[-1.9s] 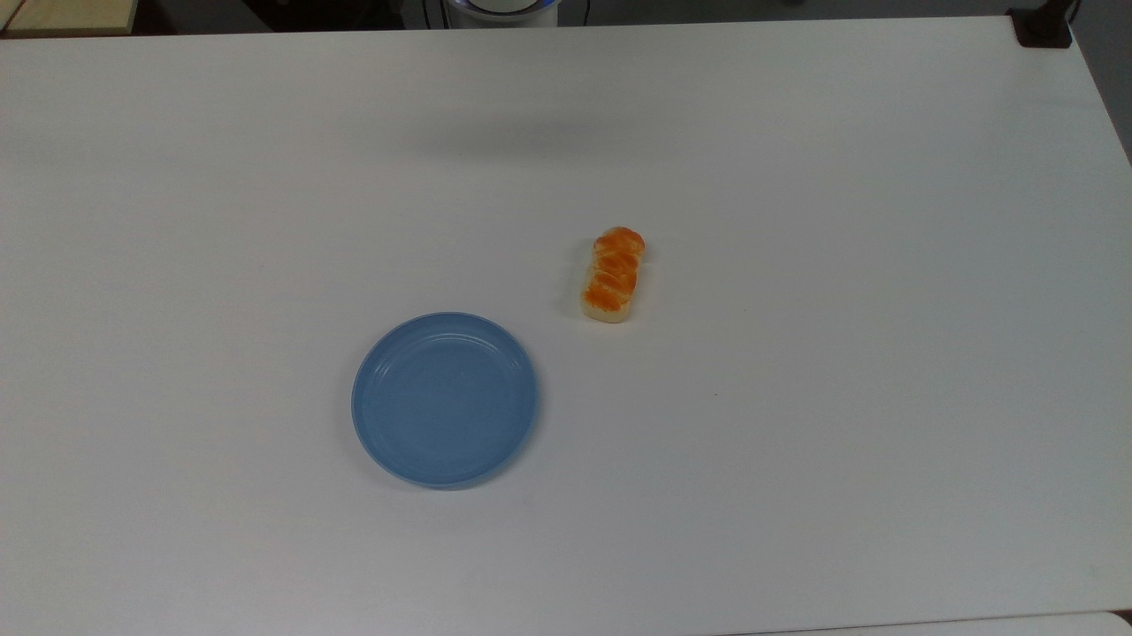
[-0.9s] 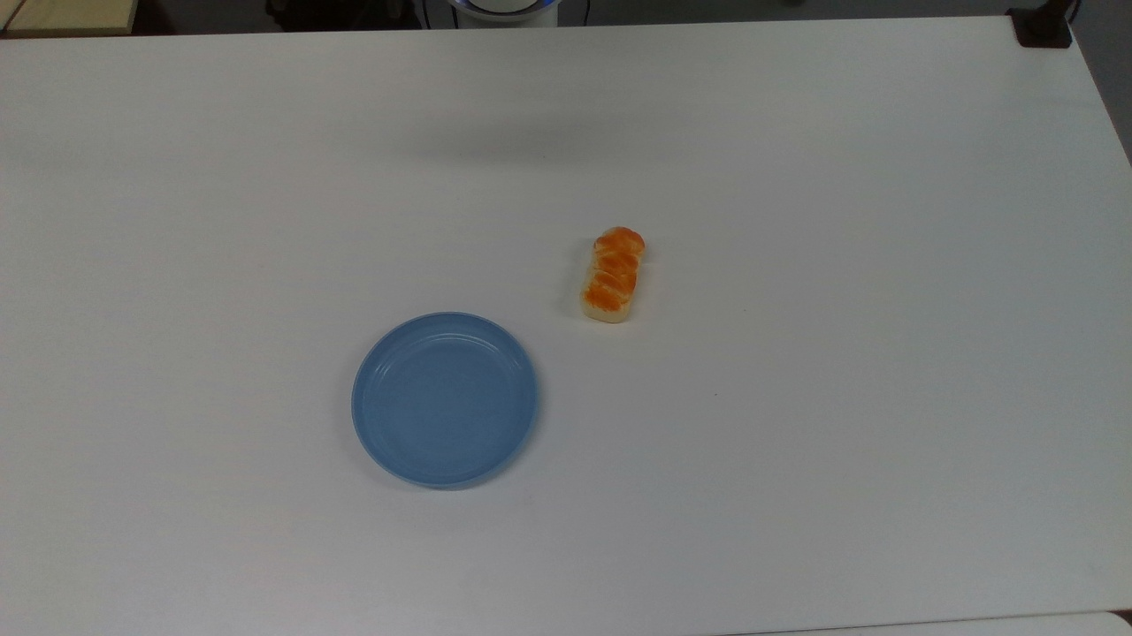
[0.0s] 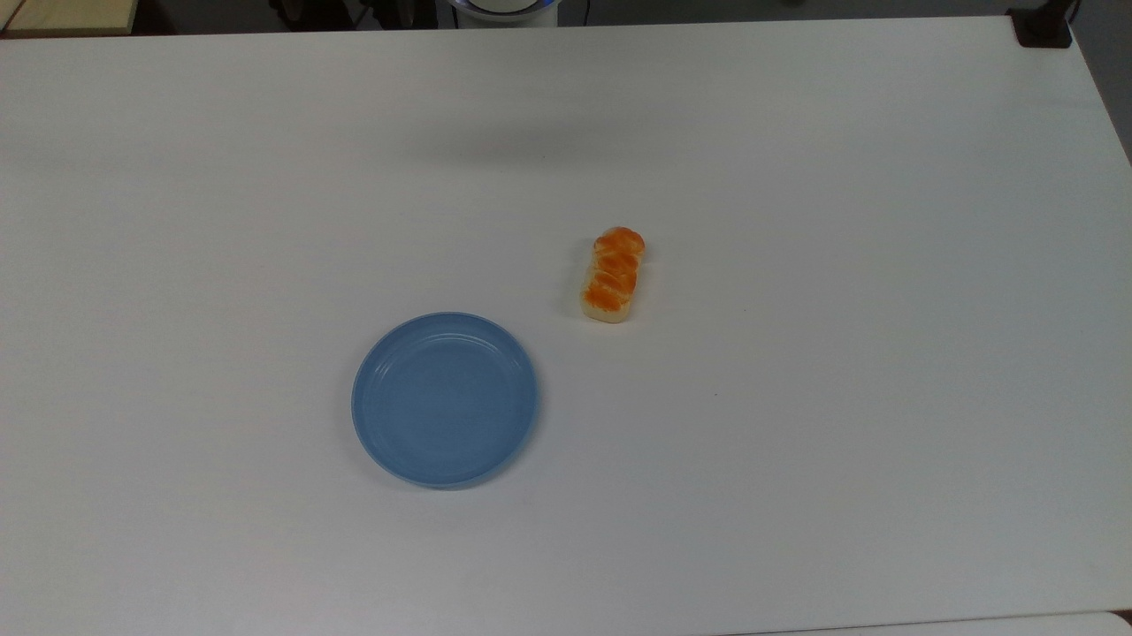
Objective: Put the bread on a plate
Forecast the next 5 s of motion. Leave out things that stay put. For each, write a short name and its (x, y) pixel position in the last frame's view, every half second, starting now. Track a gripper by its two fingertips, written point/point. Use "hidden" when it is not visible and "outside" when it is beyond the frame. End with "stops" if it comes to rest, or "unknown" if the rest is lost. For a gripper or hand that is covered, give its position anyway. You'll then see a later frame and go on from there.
golden bread roll: (614, 274) (614, 274) (614, 274) (614, 274) (614, 274) (614, 274) (614, 274) (614, 274) (614, 274) (602, 274) (572, 290)
black robot gripper: (294, 28)/(407, 27) (295, 22)/(408, 23) (312, 29)/(424, 31) (390, 96)/(494, 97) (512, 201)/(603, 209) (596, 230)/(677, 256) (589, 243)/(669, 271) (578, 253)/(656, 281) (569, 258)/(643, 286) (581, 268)/(620, 283) (555, 280)/(592, 294)

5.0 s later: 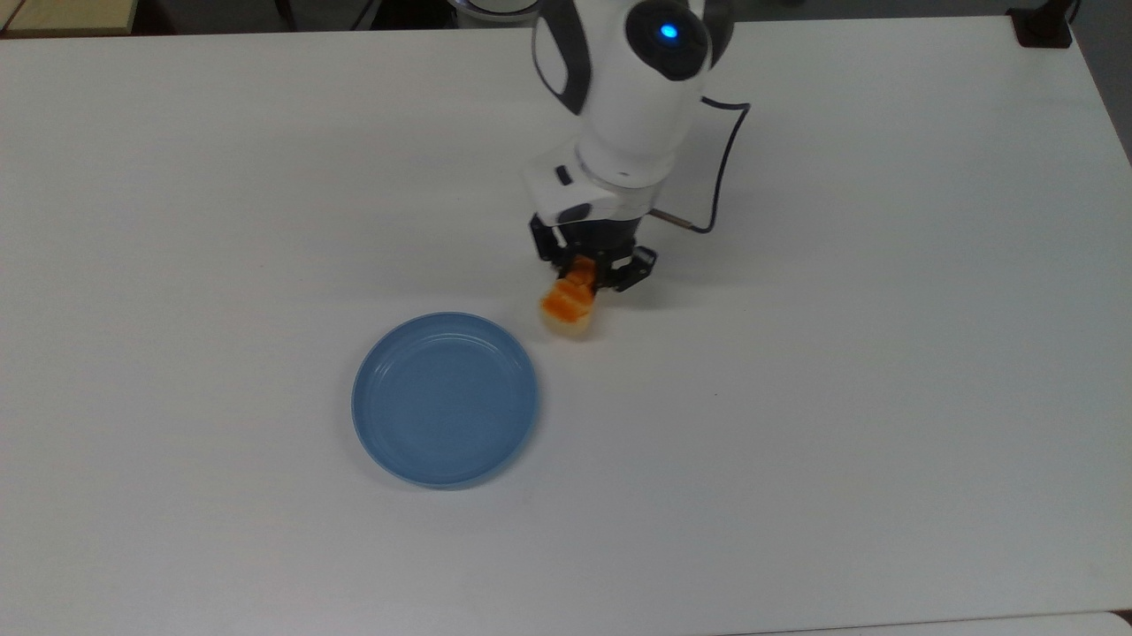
golden bread roll: (575, 290) (452, 321) (427, 375) (427, 391) (446, 412) stops
black robot gripper: (557, 279)/(594, 293) (439, 305)/(476, 331) (414, 361)/(450, 387) (408, 372)/(449, 400) (393, 356)/(460, 393) (360, 270)/(437, 305) (287, 37)/(389, 53) outside (312, 1)/(424, 10) (291, 17)/(402, 26) (290, 30)/(400, 39)

